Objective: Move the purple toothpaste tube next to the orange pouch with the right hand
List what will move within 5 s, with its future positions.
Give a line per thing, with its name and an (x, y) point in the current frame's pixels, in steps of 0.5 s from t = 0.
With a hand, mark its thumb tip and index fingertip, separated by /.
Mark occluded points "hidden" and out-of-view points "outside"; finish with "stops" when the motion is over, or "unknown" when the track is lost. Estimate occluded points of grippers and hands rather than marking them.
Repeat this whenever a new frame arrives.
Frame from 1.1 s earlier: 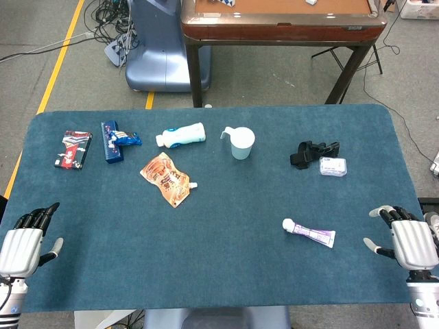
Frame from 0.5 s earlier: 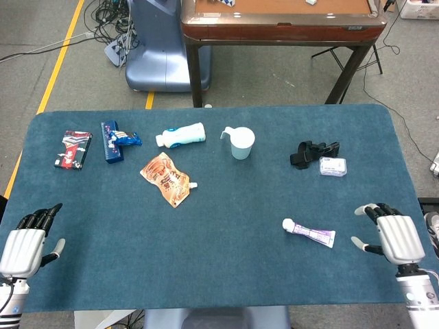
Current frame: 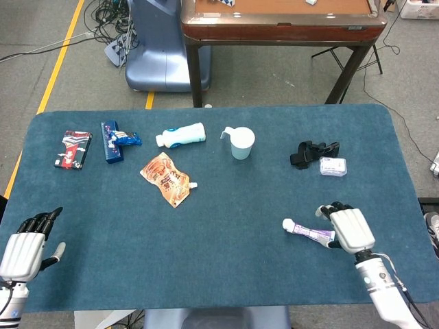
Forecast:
purple toothpaste tube: (309, 233) (309, 233) (309, 233) (307, 231) (298, 229) (275, 219) (248, 209) (231, 211) (228, 210) (226, 207) (221, 205)
left robot hand: (64, 243)/(62, 208) (63, 246)/(62, 210) (62, 247)/(60, 212) (62, 246)/(60, 211) (70, 242)/(72, 207) (105, 230)/(117, 198) (143, 222)/(164, 199) (173, 226)/(197, 208) (179, 223)/(203, 207) (174, 223)/(197, 205) (172, 220)/(190, 206)
right robot hand: (318, 237)/(317, 215) (309, 241)/(307, 220) (305, 239)/(305, 222) (301, 235)/(303, 222) (292, 232)/(292, 221) (270, 222)/(267, 210) (244, 214)/(238, 202) (229, 216)/(221, 205) (226, 215)/(219, 204) (224, 211)/(217, 200) (217, 209)/(212, 197)

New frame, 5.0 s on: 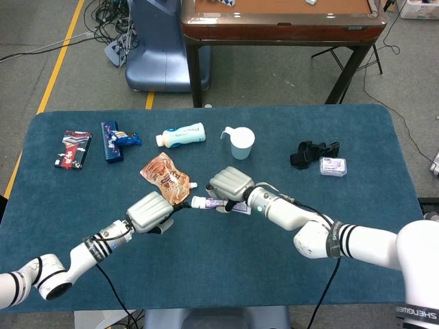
purple toothpaste tube: (221, 205) (220, 209) (198, 218) (181, 220) (172, 220) (168, 218) (167, 216) (177, 218) (186, 220) (180, 222) (180, 222)
left robot hand: (172, 220)/(190, 206) (152, 210)/(155, 172) (149, 190)/(157, 160) (162, 193)/(169, 158) (170, 194)/(177, 159) (173, 192)/(180, 159) (174, 190)/(179, 156) (167, 189)/(172, 155) (157, 188)/(161, 153) (152, 192)/(152, 155) (129, 203)/(119, 160)
right robot hand: (217, 209)/(212, 197) (217, 213)/(213, 201) (195, 222)/(193, 208) (177, 224)/(176, 209) (168, 222)/(169, 208) (163, 220)/(169, 207) (163, 218)/(170, 205) (172, 220)/(176, 207) (187, 224)/(179, 205) (205, 220)/(184, 183) (266, 200)/(258, 167)

